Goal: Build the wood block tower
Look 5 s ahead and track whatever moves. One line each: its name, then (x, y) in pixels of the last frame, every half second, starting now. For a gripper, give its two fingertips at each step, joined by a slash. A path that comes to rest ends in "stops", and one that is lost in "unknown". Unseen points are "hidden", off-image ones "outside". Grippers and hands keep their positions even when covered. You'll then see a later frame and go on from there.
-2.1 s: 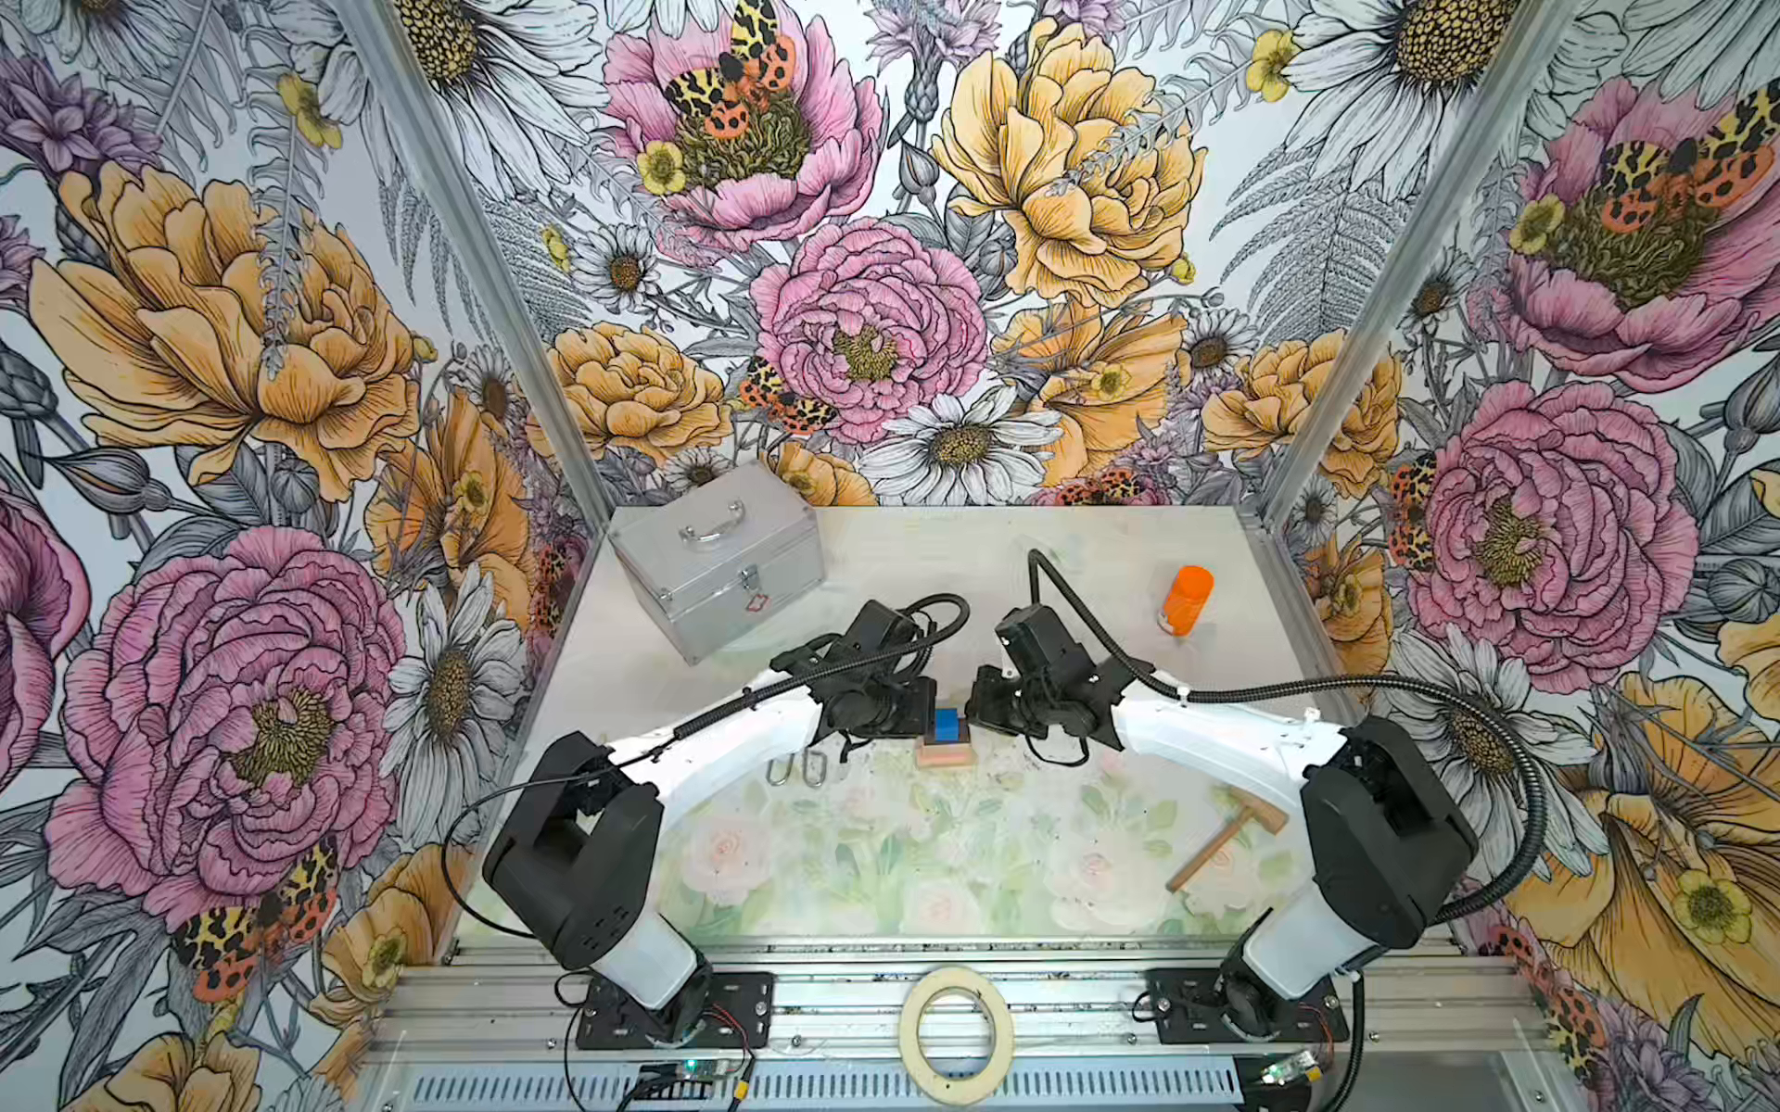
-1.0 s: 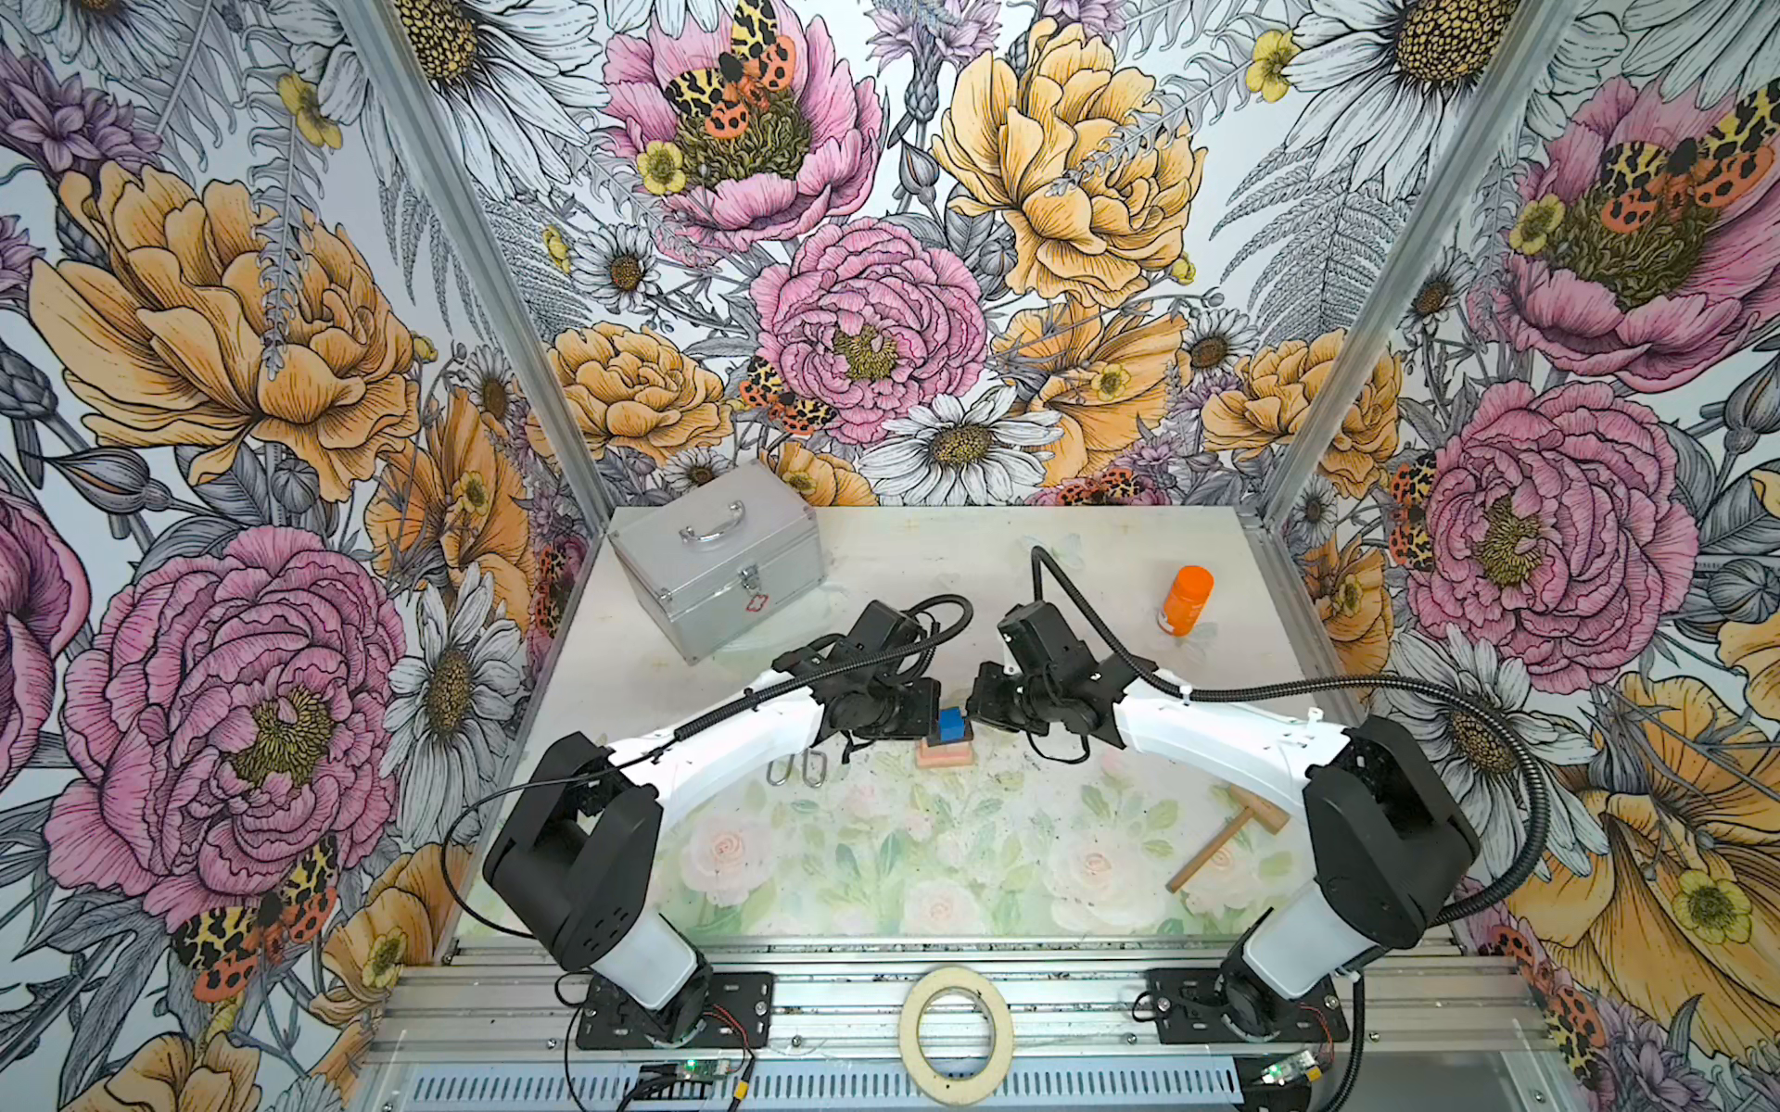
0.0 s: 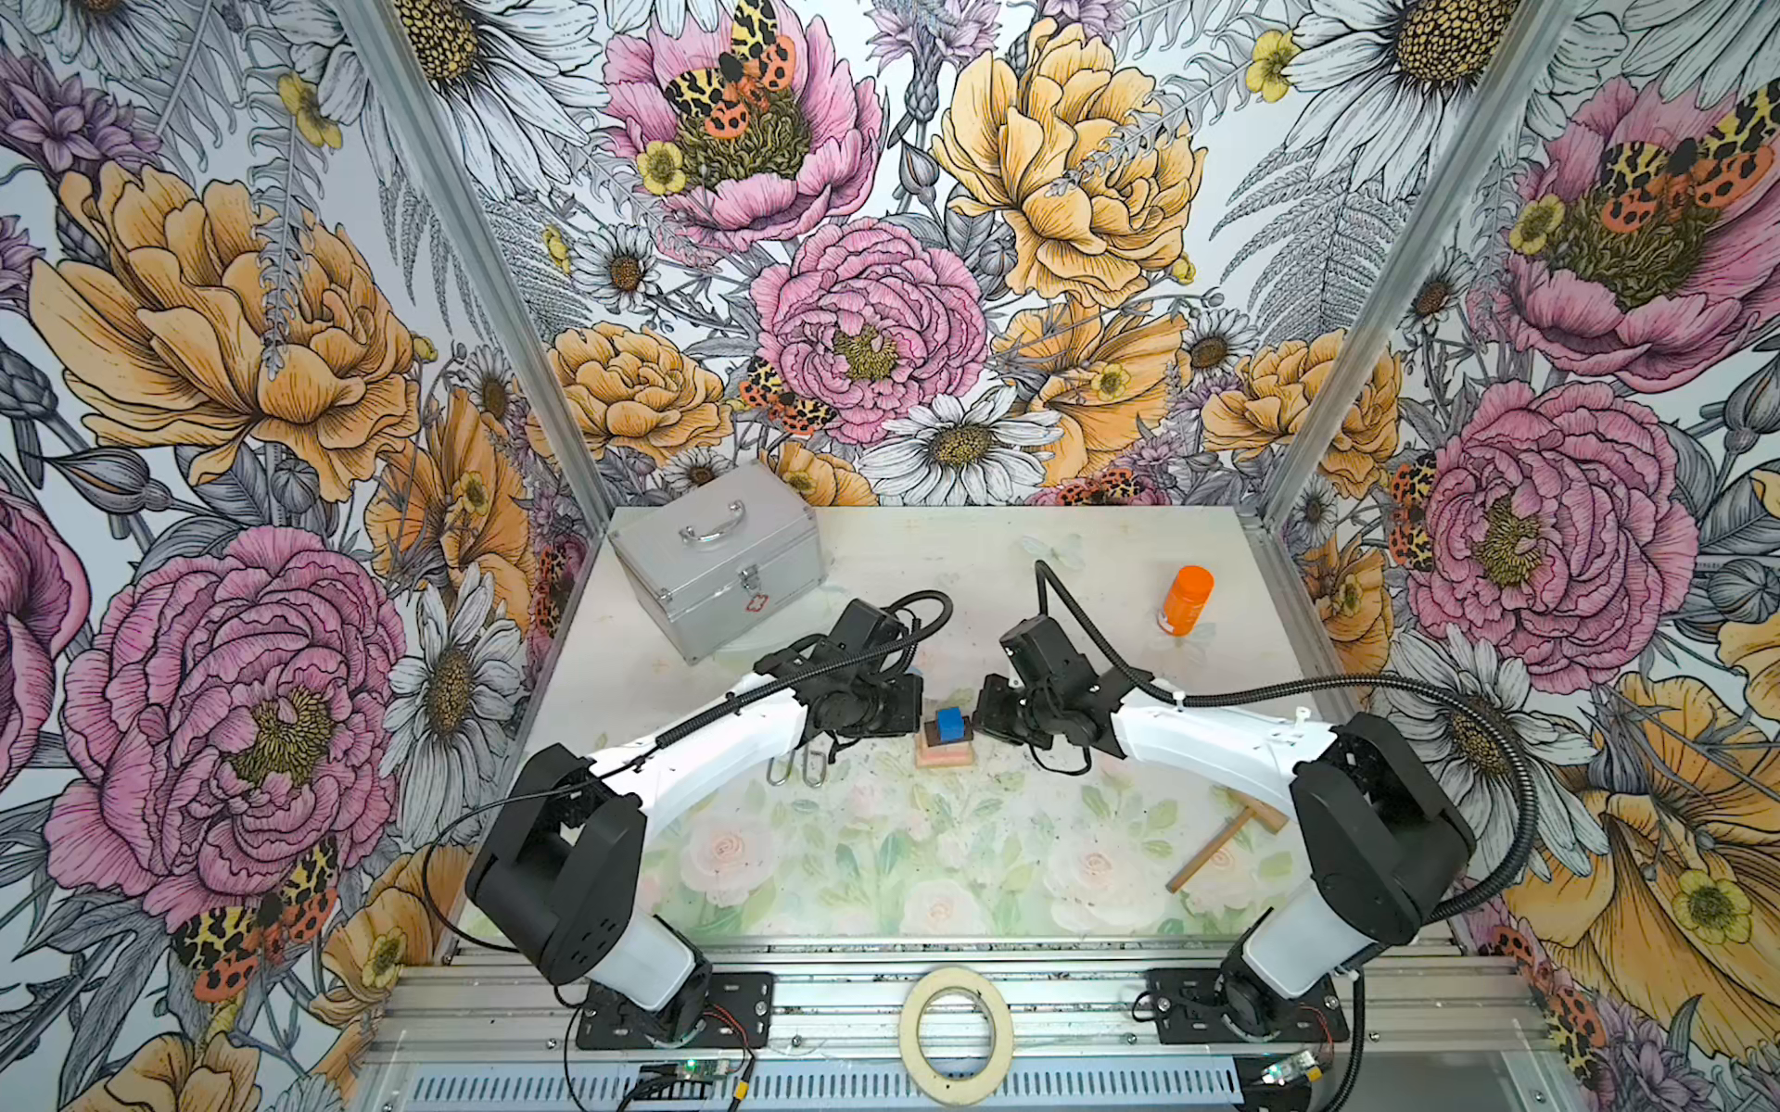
robot's left gripper: (915, 715)/(915, 715) (913, 714)/(913, 714) (910, 716)/(910, 716) (910, 716)/(910, 716) (910, 716)/(910, 716) (908, 717)/(908, 717) (877, 693)/(893, 692) (876, 672)/(910, 671) (871, 664)/(902, 670) (885, 663)/(913, 671) (887, 668)/(914, 677)
robot's right gripper: (975, 717)/(976, 718) (975, 720)/(975, 720) (975, 722)/(975, 723) (972, 725)/(973, 725) (972, 729)/(973, 730) (973, 733)/(974, 733) (985, 730)/(986, 730) (1025, 723)/(1026, 723) (1043, 731)/(1044, 731) stops

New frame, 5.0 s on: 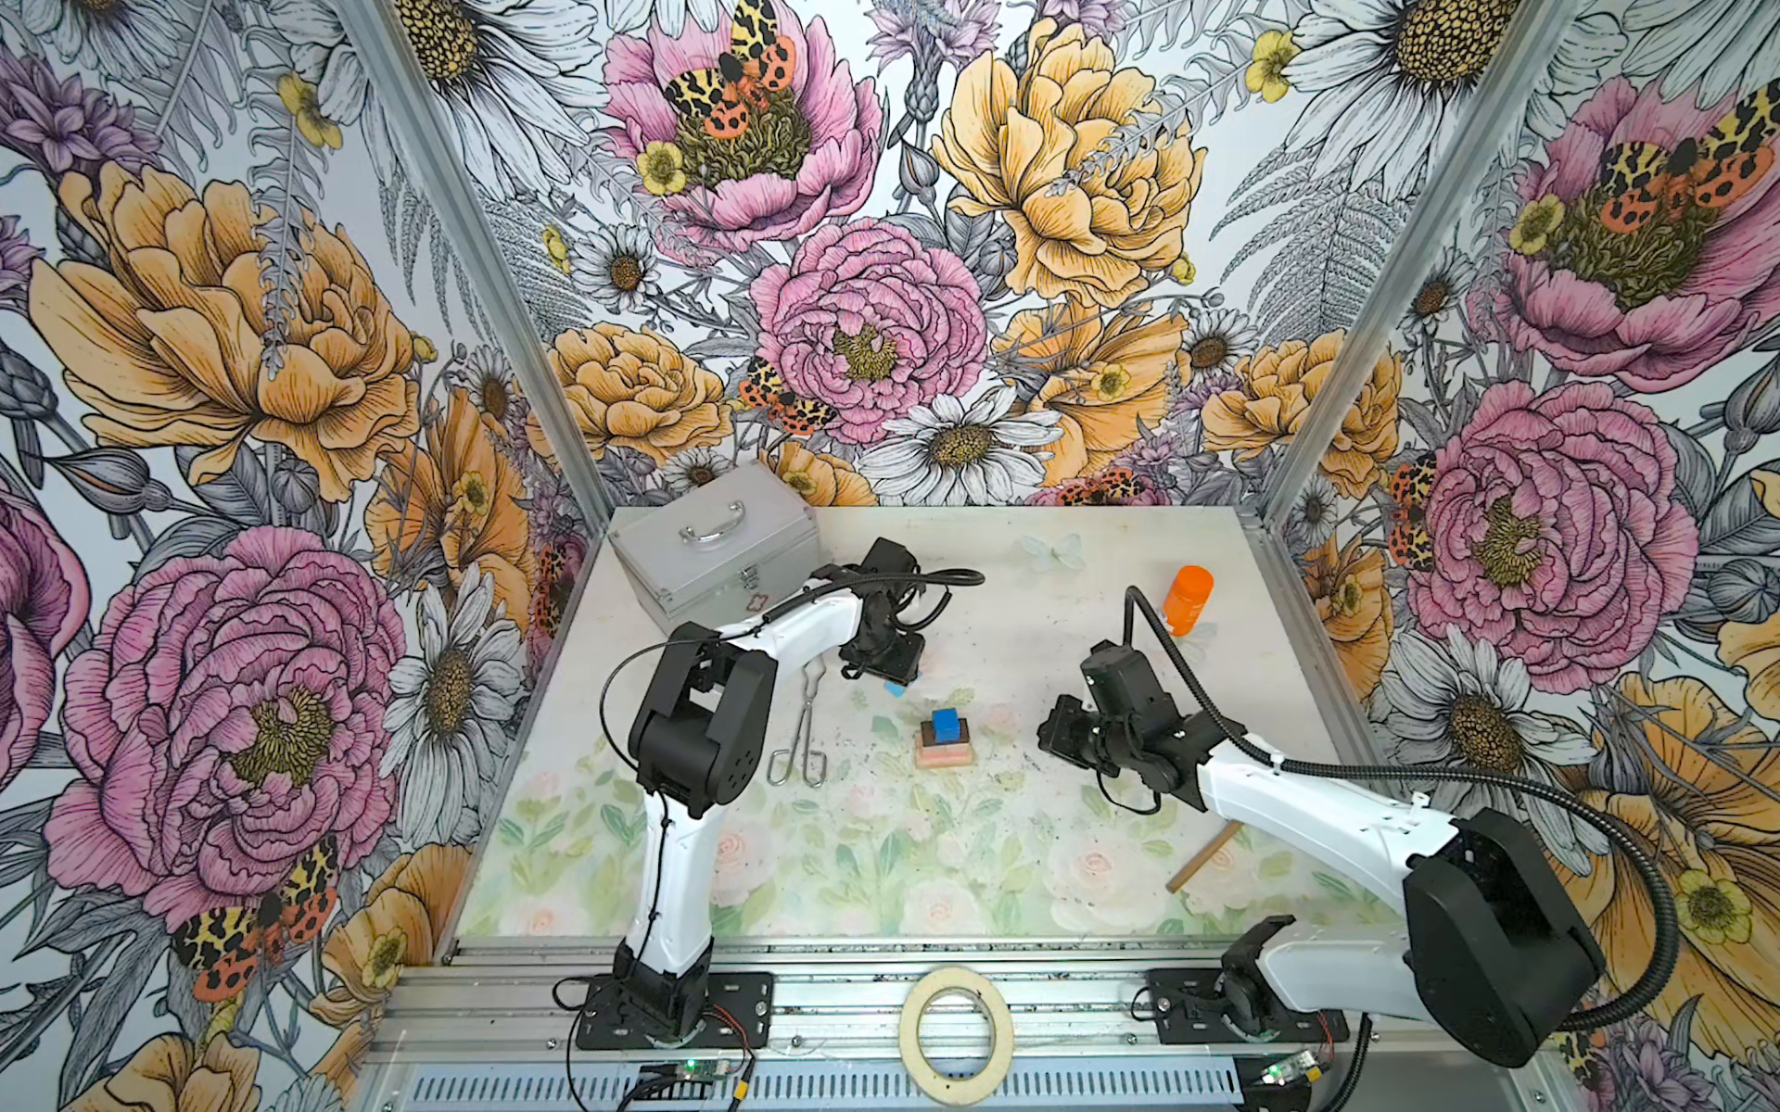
robot's left gripper: (888, 667)/(914, 676) (891, 669)/(913, 676) (896, 673)/(911, 678) (886, 653)/(902, 659) (923, 630)/(939, 644) (952, 686)/(962, 704) (954, 698)/(962, 717) stops
robot's right gripper: (1041, 730)/(1042, 731) (1040, 730)/(1040, 730) (1039, 732)/(1039, 732) (1039, 732)/(1039, 733) (1051, 725)/(1052, 725) (1084, 729)/(1084, 729) (1091, 740)/(1092, 740) stops

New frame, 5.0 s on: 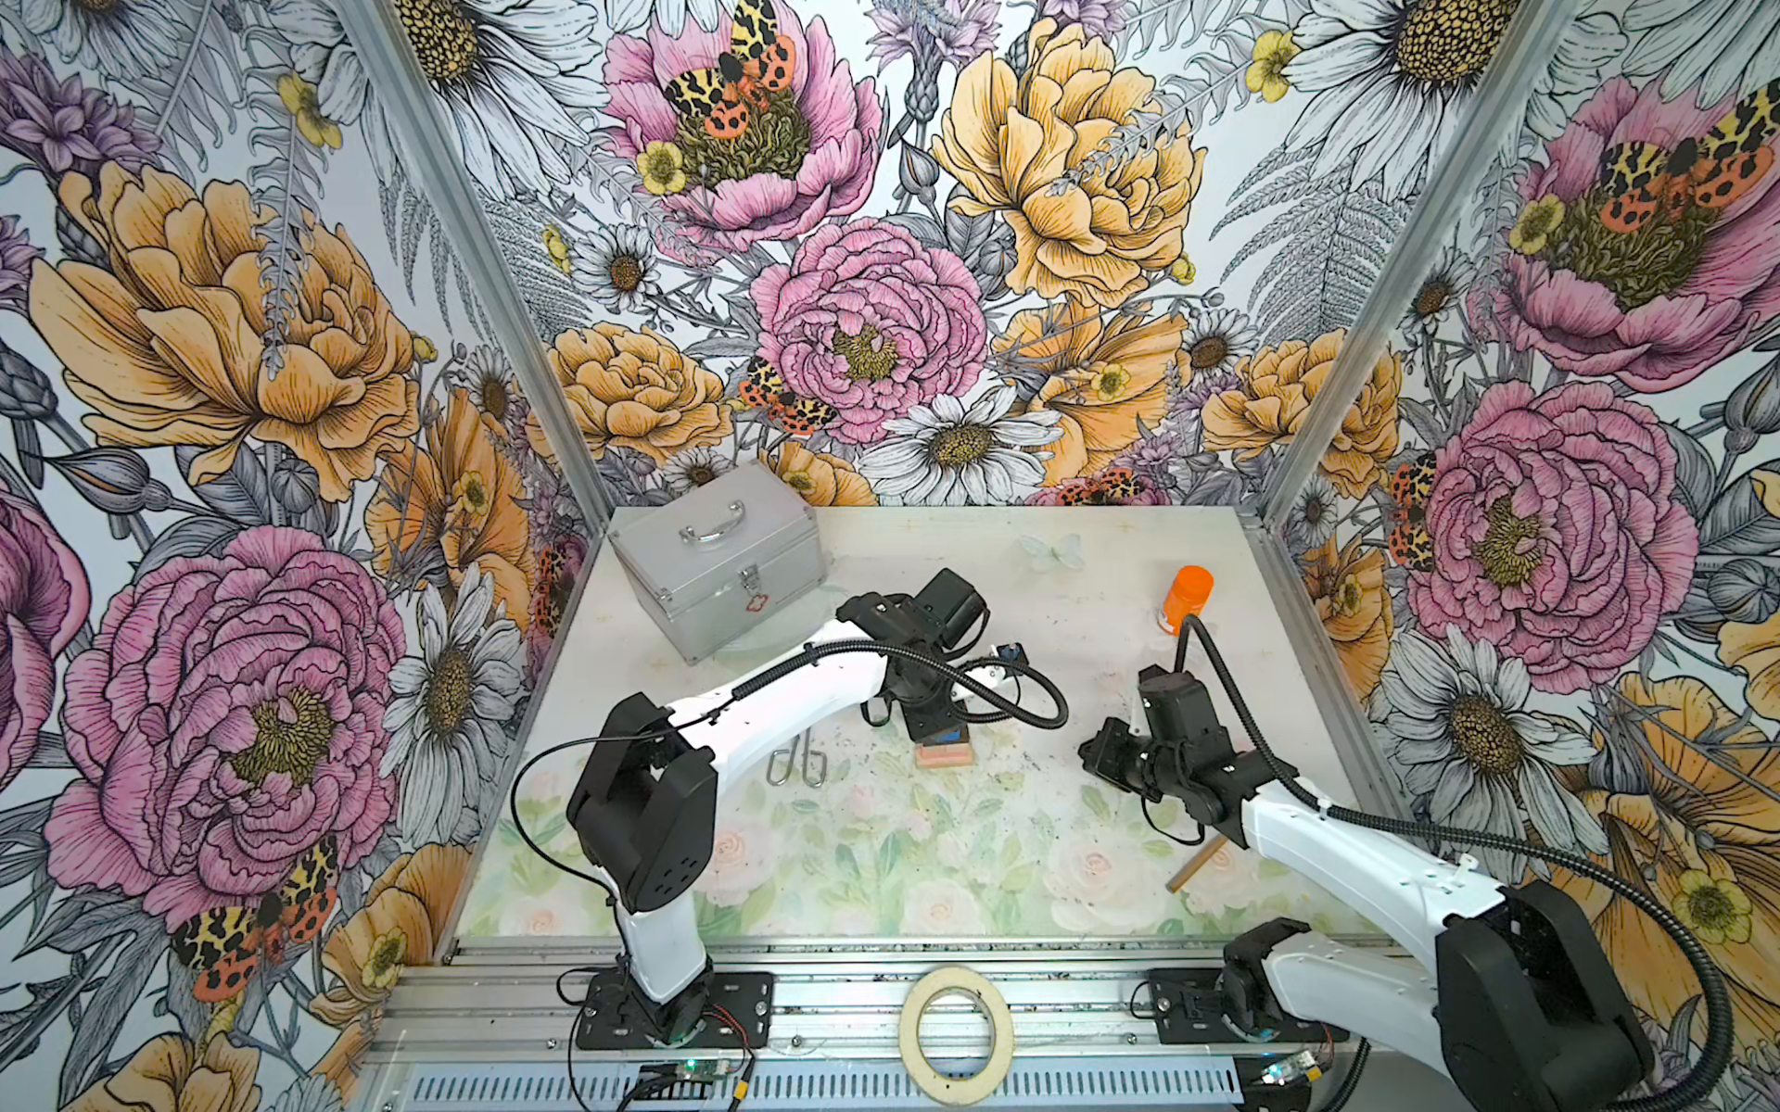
robot's left gripper: (944, 706)/(950, 725) (947, 703)/(953, 721) (945, 701)/(951, 720) (944, 703)/(950, 722) (944, 701)/(951, 720) (943, 698)/(952, 724) (945, 693)/(955, 721) (943, 673)/(957, 706) (897, 616)/(900, 618) (900, 722)/(901, 722) (941, 779)/(941, 779)
robot's right gripper: (1082, 750)/(1083, 750) (1081, 753)/(1082, 753) (1080, 751)/(1080, 751) (1079, 751)/(1080, 751) (1079, 751)/(1080, 751) (1079, 751)/(1080, 751) (1079, 751)/(1080, 751) (1079, 751)/(1079, 752) (1068, 711)/(1068, 711) (1024, 647)/(1025, 647) (968, 650)/(969, 650)

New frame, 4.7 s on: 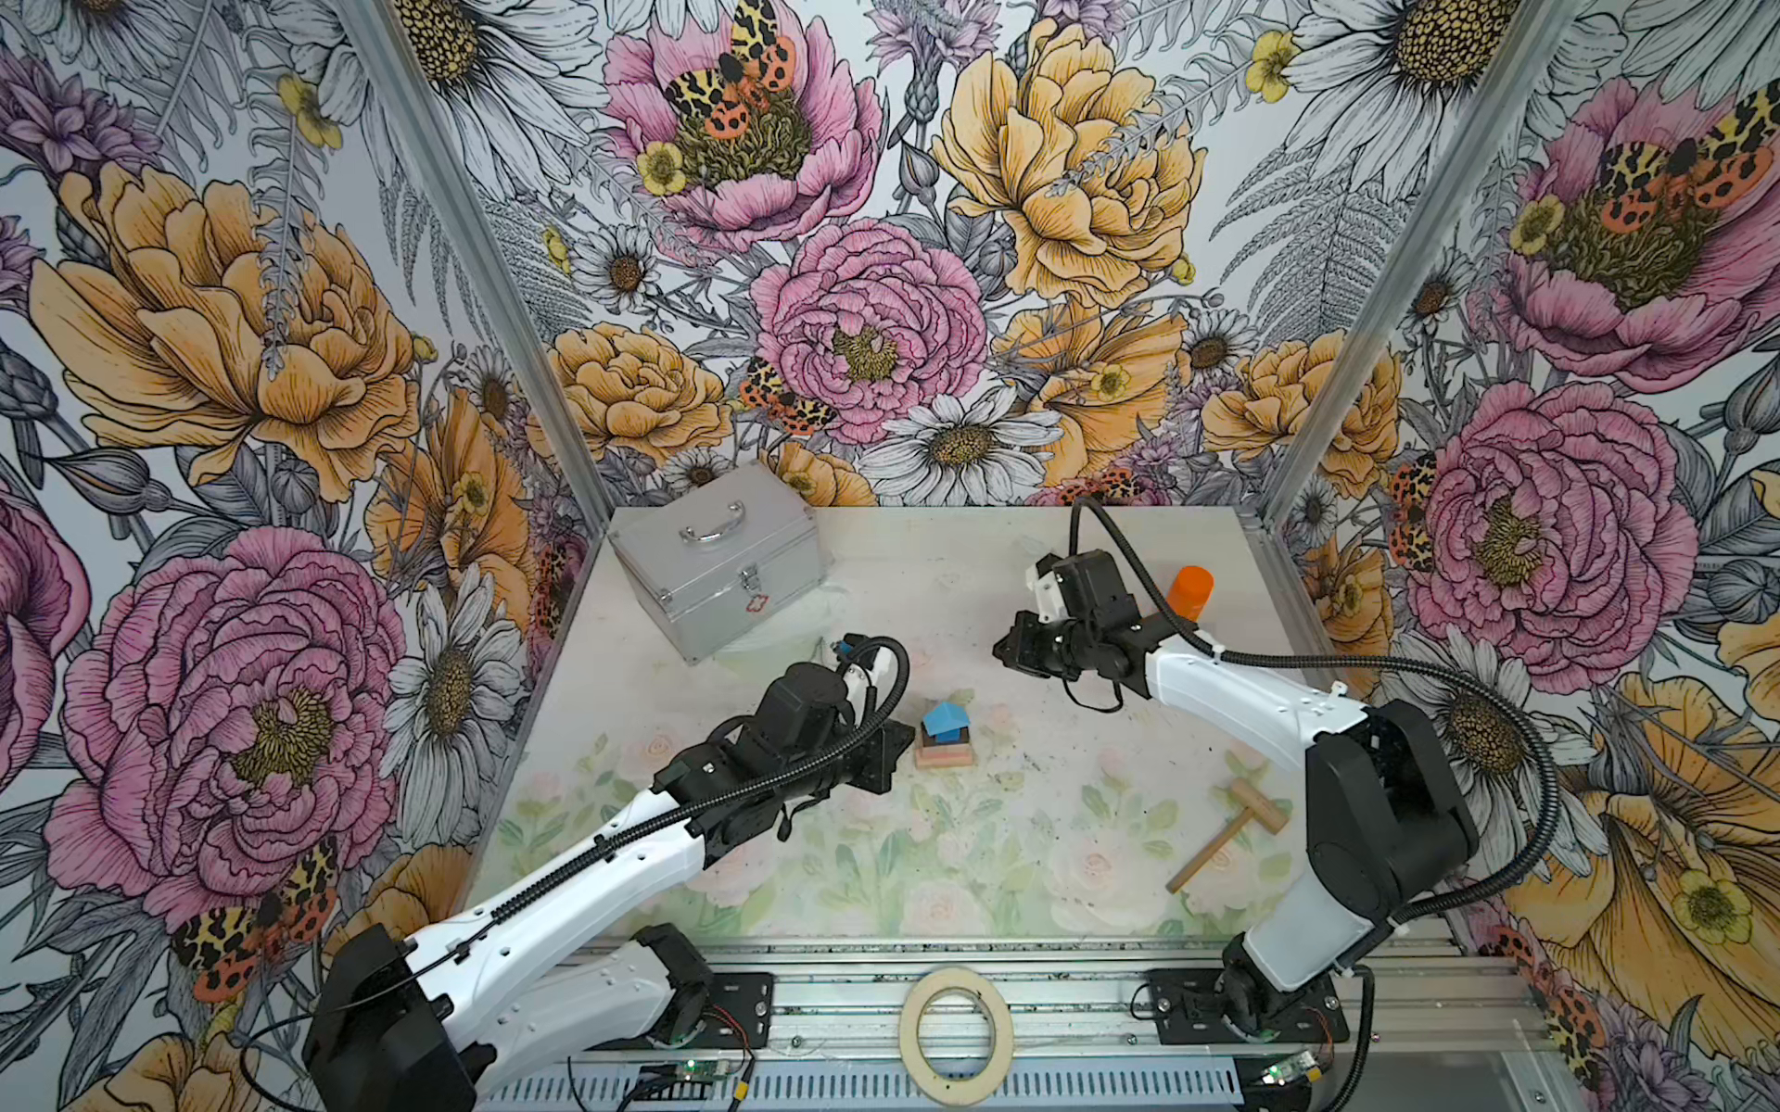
robot's left gripper: (912, 735)/(913, 735) (943, 788)/(944, 788) (945, 789)/(945, 789) (943, 766)/(944, 766) stops
robot's right gripper: (995, 650)/(996, 650) (965, 652)/(966, 652) (955, 661)/(956, 661) (953, 665)/(954, 665) (945, 672)/(946, 672) (947, 679)/(948, 679) (949, 684)/(950, 684) stops

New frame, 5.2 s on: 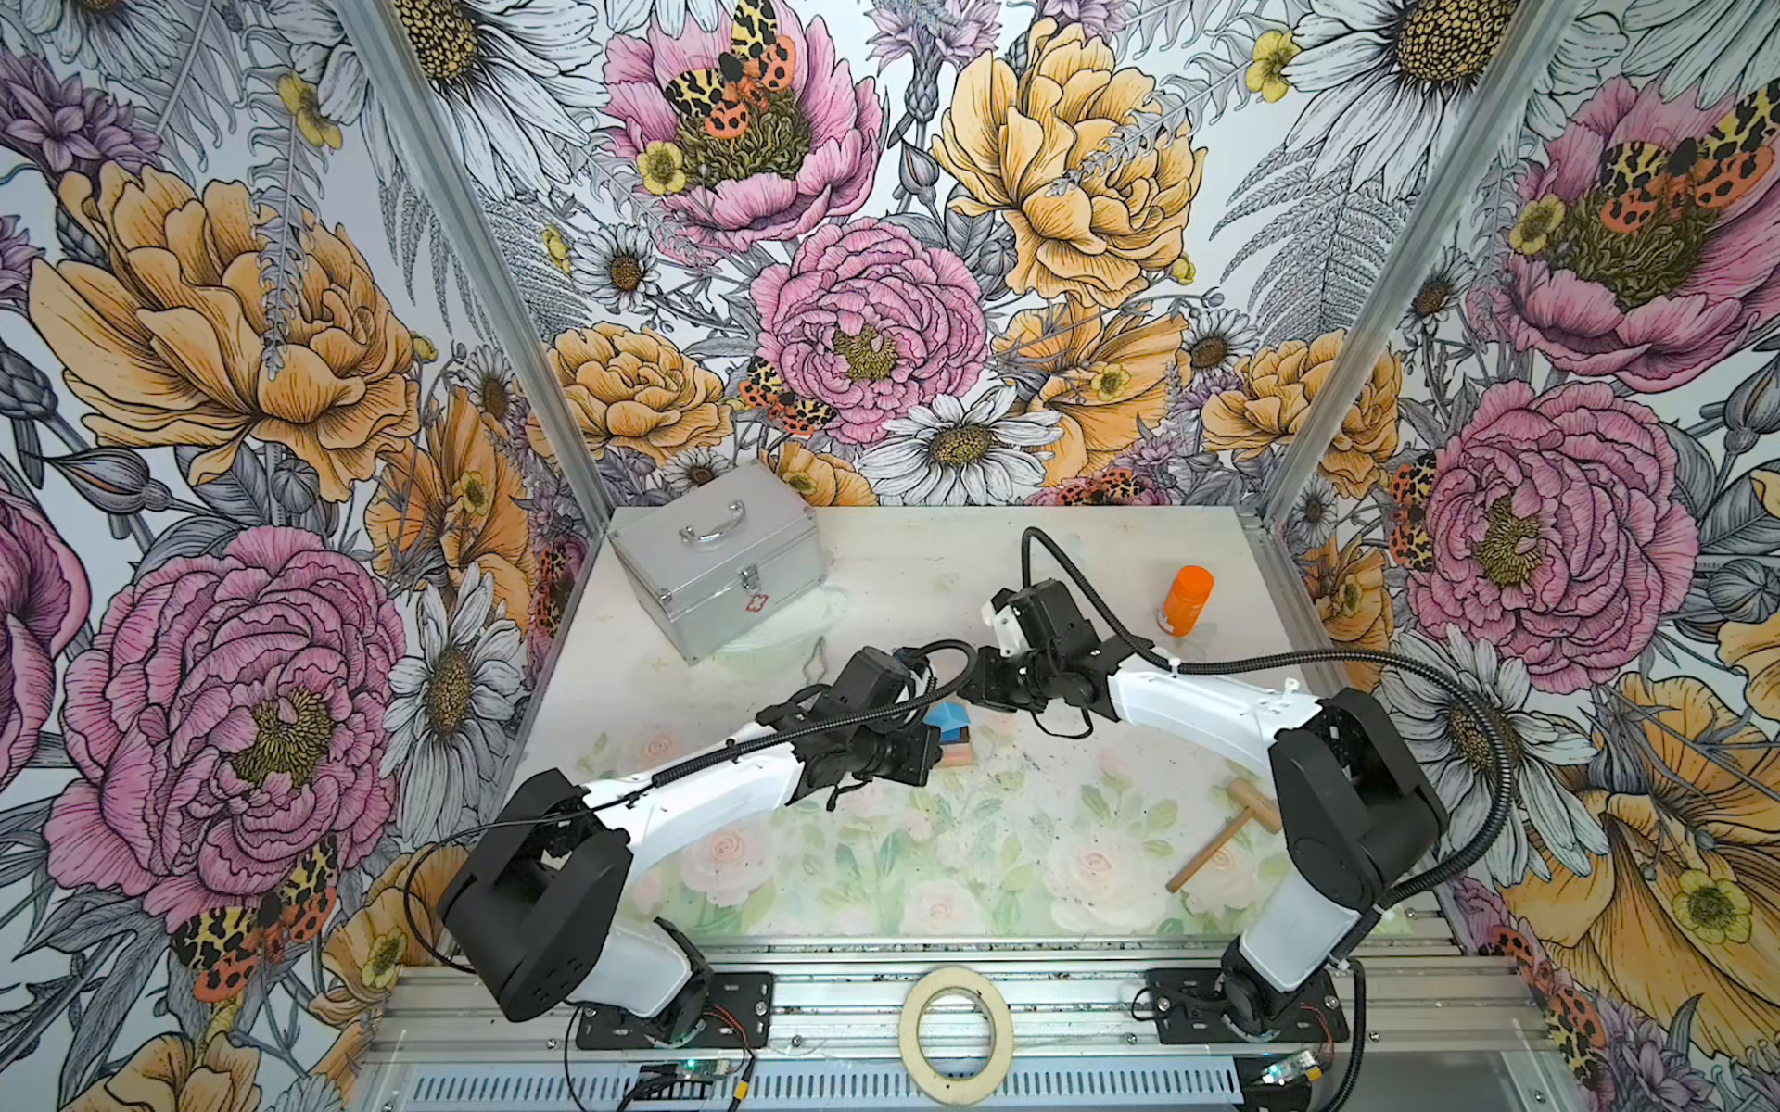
robot's left gripper: (939, 755)/(939, 755) (938, 753)/(938, 753) (937, 752)/(937, 752) (935, 751)/(936, 751) (933, 749)/(933, 749) (930, 746)/(930, 746) (928, 744)/(928, 744) (927, 741)/(928, 741) (927, 740)/(928, 740) (916, 734)/(916, 734) (847, 678)/(847, 678)
robot's right gripper: (959, 690)/(959, 690) (960, 691)/(960, 691) (961, 692)/(961, 692) (962, 693)/(962, 693) (961, 691)/(962, 691) (962, 690)/(963, 690) (963, 692)/(963, 692) (963, 693)/(964, 694) (963, 692)/(963, 692) (975, 682)/(975, 682) (1031, 645)/(1031, 645)

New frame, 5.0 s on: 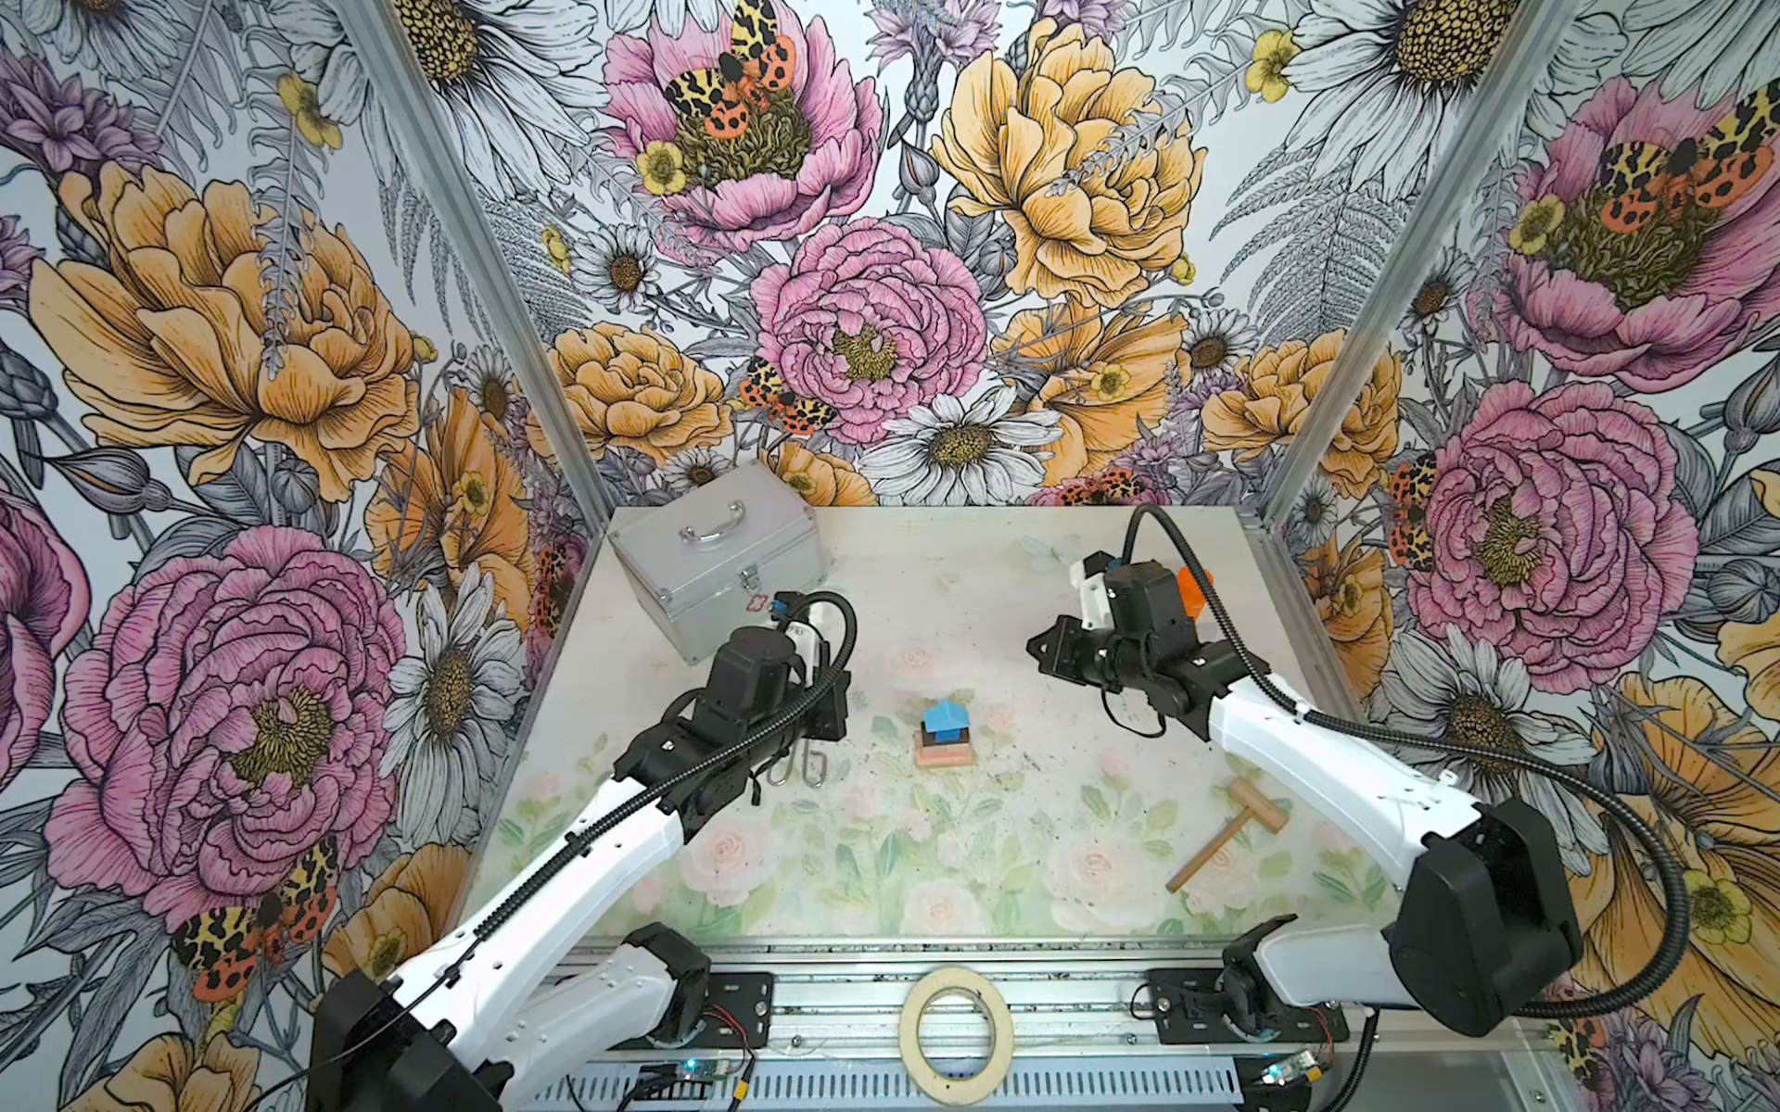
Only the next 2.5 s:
robot's left gripper: (847, 678)/(847, 678) (683, 620)/(723, 609) (637, 690)/(707, 672) (659, 660)/(725, 651) stops
robot's right gripper: (1031, 645)/(1031, 645) (1113, 606)/(1171, 625) (1184, 657)/(1263, 678) (1193, 669)/(1273, 686) (1184, 659)/(1261, 675) (1170, 643)/(1245, 655)

